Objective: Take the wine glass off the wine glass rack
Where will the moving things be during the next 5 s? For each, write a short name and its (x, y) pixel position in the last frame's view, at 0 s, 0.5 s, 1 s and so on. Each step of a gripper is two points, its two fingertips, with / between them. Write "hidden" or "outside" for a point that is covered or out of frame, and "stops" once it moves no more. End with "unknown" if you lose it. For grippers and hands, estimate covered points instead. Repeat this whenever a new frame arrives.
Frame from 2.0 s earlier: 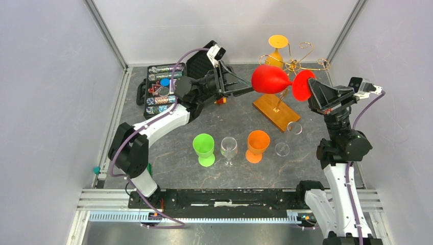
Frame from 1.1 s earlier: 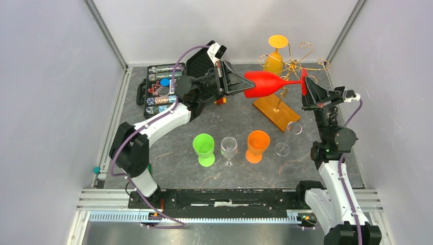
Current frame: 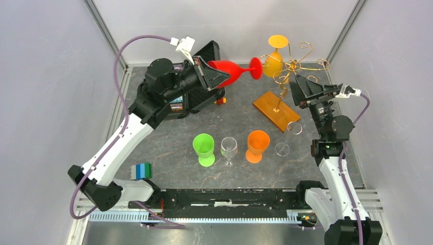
red wine glass: (232, 72) (176, 105) (174, 136) (175, 148) stops
robot's left gripper: (229, 75)/(229, 75) (183, 111)/(183, 111) (181, 139)/(181, 139) (182, 150)/(182, 150) (174, 137)/(186, 140) (165, 109)/(186, 113) stops
robot's right gripper: (297, 75)/(291, 81) (294, 73)/(301, 75) (291, 79)/(302, 82) (290, 80)/(300, 84) (288, 80)/(297, 83) (288, 52)/(293, 57) (291, 40)/(296, 47) (290, 35)/(294, 40) (285, 37)/(289, 42) (285, 36)/(286, 37) (281, 39)/(281, 39)

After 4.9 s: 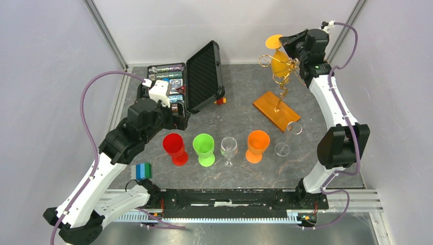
yellow wine glass: (279, 58) (281, 57) (285, 54) (289, 51) (295, 51) (291, 54) (279, 51) (267, 37) (259, 41) (257, 55) (257, 70)
robot's left gripper: (168, 109)/(189, 113) (168, 109)/(189, 113) (168, 109)/(189, 113) (168, 109)/(189, 113) (168, 109)/(189, 113) (168, 109)/(189, 113) (168, 109)/(189, 113) (170, 109)/(191, 113) (189, 103)/(207, 108) (213, 81)/(222, 83) (228, 77)/(231, 77)
robot's right gripper: (281, 39)/(281, 39) (287, 38)/(287, 38) (291, 36)/(291, 36) (294, 33)/(294, 33) (297, 33)/(297, 33) (293, 36)/(293, 36) (285, 34)/(285, 34) (277, 24)/(277, 24) (269, 28)/(269, 28) (278, 60)/(278, 60) (279, 74)/(279, 74)

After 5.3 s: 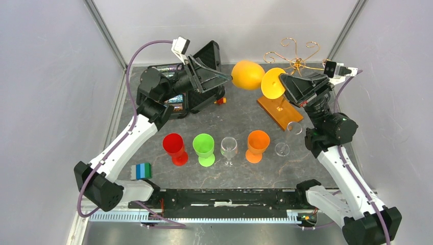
yellow wine glass: (256, 78) (256, 78) (254, 82) (250, 83) (245, 83) (244, 84) (243, 85) (235, 83) (192, 70) hidden hidden
robot's left gripper: (232, 76)/(231, 77) (232, 78)/(232, 77) (233, 78)/(229, 77) (230, 80)/(228, 80) (230, 82)/(229, 82) (229, 85)/(228, 85) (229, 87)/(229, 87) (229, 88)/(229, 88) (194, 75)/(194, 75) (165, 115)/(165, 115) (155, 134)/(155, 134)
robot's right gripper: (280, 73)/(280, 73) (283, 75)/(283, 75) (286, 79)/(286, 79) (284, 76)/(284, 76) (280, 77)/(280, 77) (278, 76)/(278, 76) (279, 77)/(279, 77) (276, 77)/(271, 78) (261, 80)/(261, 85) (280, 84)/(286, 87) (286, 87)/(294, 91)

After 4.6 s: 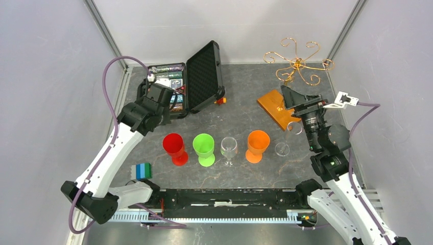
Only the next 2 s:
robot's left gripper: (161, 117)/(161, 117) (157, 135)/(157, 135) (158, 138)/(160, 138) (148, 126)/(164, 124) (140, 107)/(163, 104)
robot's right gripper: (283, 85)/(290, 88) (287, 87)/(295, 92) (288, 87)/(296, 92) (289, 89)/(298, 95) (330, 89)/(347, 97)

